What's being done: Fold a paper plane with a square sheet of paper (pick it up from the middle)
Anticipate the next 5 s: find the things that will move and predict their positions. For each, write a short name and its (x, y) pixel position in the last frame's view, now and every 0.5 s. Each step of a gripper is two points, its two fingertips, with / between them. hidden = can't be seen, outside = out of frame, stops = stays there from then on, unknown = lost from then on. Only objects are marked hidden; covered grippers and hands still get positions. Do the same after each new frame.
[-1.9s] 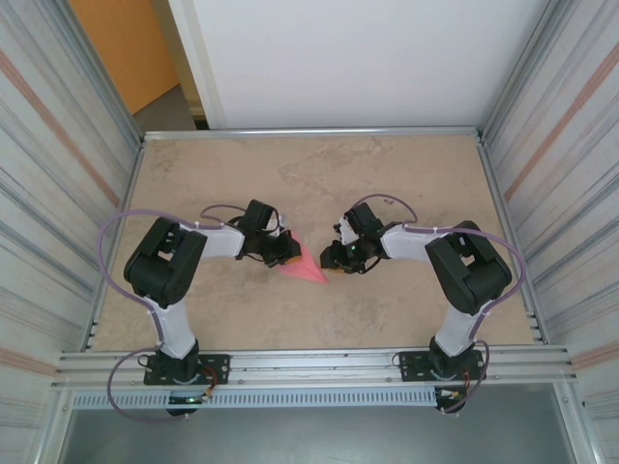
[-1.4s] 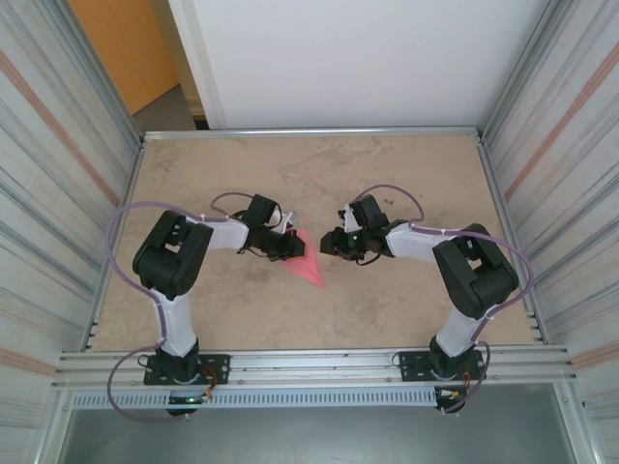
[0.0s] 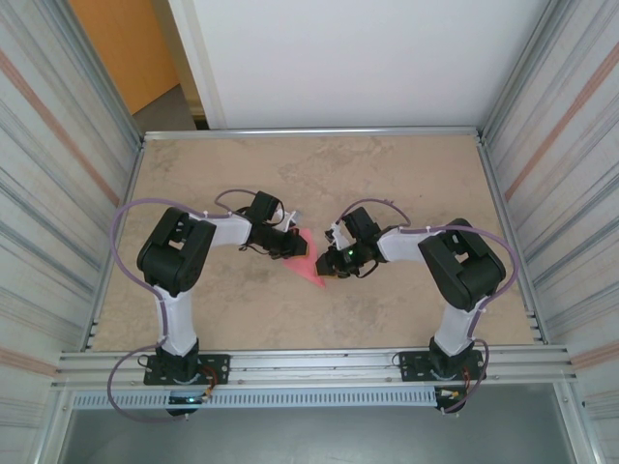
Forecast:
robot's left gripper: (307, 254)/(309, 254) (305, 248)/(308, 248) (306, 249)/(310, 248) (316, 249)/(319, 248) (311, 252)/(314, 251) (309, 256)/(311, 254) (296, 245)/(300, 242) (286, 256)/(289, 255) stops
robot's right gripper: (315, 273)/(320, 274) (318, 275)/(320, 275) (319, 275)/(320, 275) (319, 274)/(320, 275) (318, 274)/(320, 275) (318, 273)/(320, 275) (316, 272)/(320, 274) (310, 269)/(317, 271) (300, 258)/(313, 254) (296, 259)/(305, 253) (299, 258)/(301, 257)

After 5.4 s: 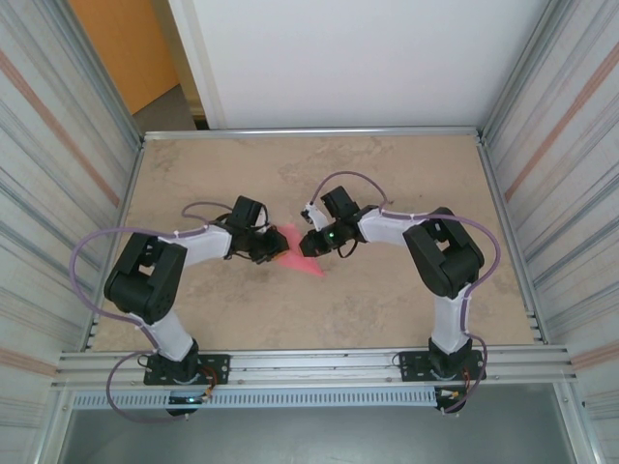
robot's left gripper: (286, 252)/(289, 250) (284, 251)/(289, 247) (288, 246)/(291, 244) (288, 245)/(290, 244) (288, 246)/(289, 245) (287, 246)/(288, 245) (288, 244)/(290, 243) (298, 248)/(299, 247) (295, 251)/(297, 250) (292, 249)/(294, 248) (289, 251)/(290, 250)
robot's right gripper: (299, 252)/(301, 252) (292, 257)/(294, 257) (293, 258)/(295, 258) (294, 258)/(301, 259) (299, 267)/(307, 266) (303, 267)/(307, 266) stops

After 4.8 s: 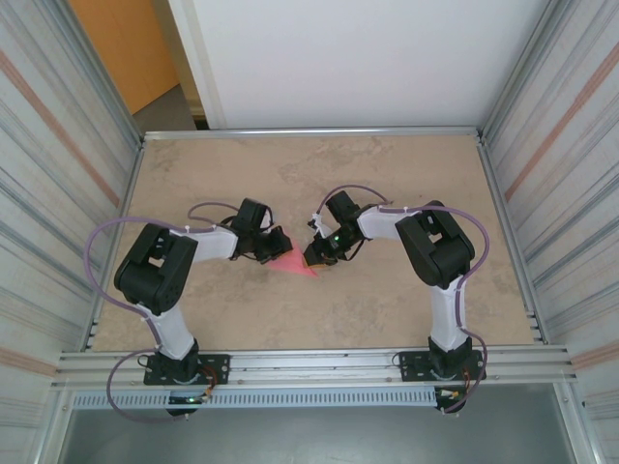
robot's left gripper: (291, 250)/(292, 249) (288, 251)/(290, 250) (288, 251)/(290, 250) (288, 251)/(290, 250) (288, 251)/(290, 250) (288, 250)/(290, 250) (289, 250)/(290, 249) (289, 250)/(290, 249) (289, 247)/(291, 246) (300, 250)/(302, 249) (305, 261)/(306, 260)

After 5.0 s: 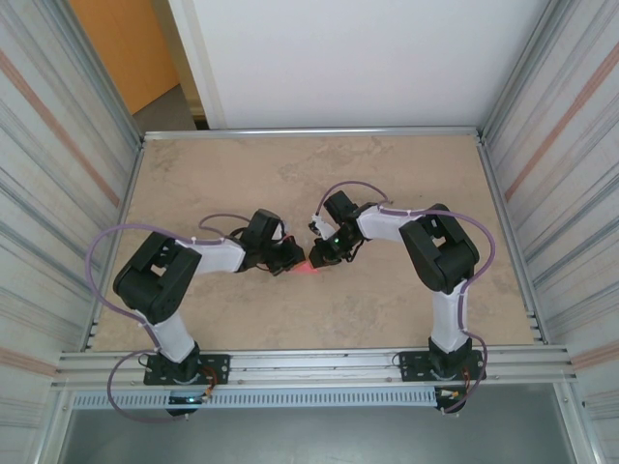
robot's left gripper: (305, 261)/(306, 260) (303, 262)/(304, 261) (302, 263)/(303, 262) (302, 263)/(303, 263) (302, 263)/(303, 263) (302, 263)/(303, 263) (303, 264)/(304, 264) (303, 264)/(304, 264) (303, 262)/(305, 262) (305, 261)/(306, 260) (291, 253)/(292, 252)
robot's right gripper: (311, 267)/(313, 266) (311, 267)/(313, 267) (310, 261)/(316, 261) (308, 269)/(309, 269) (307, 264)/(307, 264) (309, 268)/(310, 268) (322, 277)/(324, 277) (309, 263)/(310, 263) (311, 267)/(311, 267) stops

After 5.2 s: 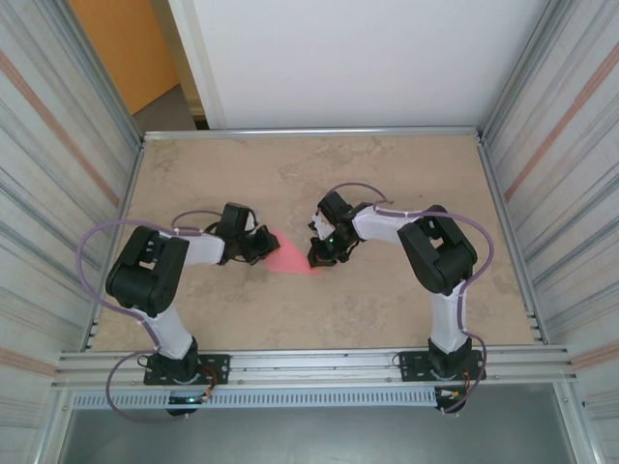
pink folded paper: (282, 253) (282, 253) (283, 252) (283, 251) (283, 251) (283, 249) (284, 213) (282, 189) (284, 181) (280, 183) (268, 202)
robot's left gripper: (278, 247)/(279, 246) (255, 239)/(256, 238) (237, 219)/(242, 214) (243, 240)/(253, 228) (251, 244)/(262, 231) (251, 243)/(263, 230) (256, 218)/(266, 206) (287, 202)/(292, 196) (291, 192)/(292, 190) (288, 196)/(288, 196) (277, 206)/(278, 206)
robot's right gripper: (312, 268)/(312, 268) (312, 268)/(312, 268) (303, 257)/(311, 257) (288, 233)/(298, 232) (288, 241)/(295, 240) (291, 244)/(292, 244) (290, 205)/(291, 205) (293, 185)/(293, 185) (294, 178)/(295, 179) (315, 167)/(324, 172) (350, 180)/(363, 186)

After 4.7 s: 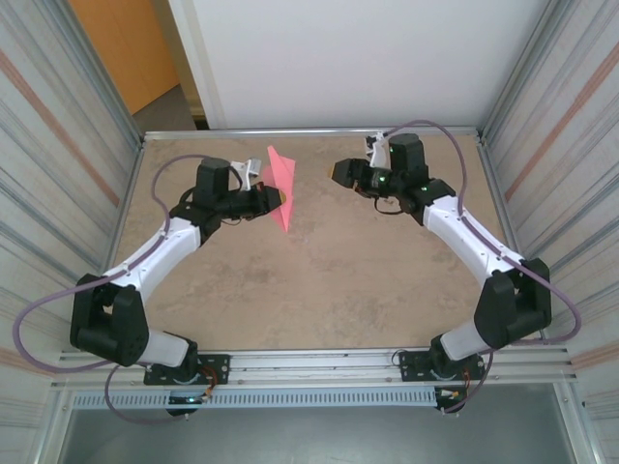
pink folded paper: (279, 186) (260, 214) (273, 224) (286, 234) (294, 239) (292, 235) (294, 236) (298, 241) stops
robot's left gripper: (285, 200)/(286, 199) (267, 215)/(268, 216) (273, 233)/(274, 234) (282, 240)/(287, 245) (304, 252)/(318, 257) (270, 236)/(284, 232) (275, 240)/(286, 237) (285, 250)/(292, 245) stops
robot's right gripper: (330, 173)/(341, 178) (364, 183)/(378, 190) (380, 195)/(394, 203) (380, 195)/(393, 204) (380, 199)/(395, 210) (364, 200)/(382, 210) (348, 210)/(365, 221) (314, 238)/(328, 249) (308, 243)/(319, 253) (307, 248)/(317, 256) (300, 242)/(307, 249)

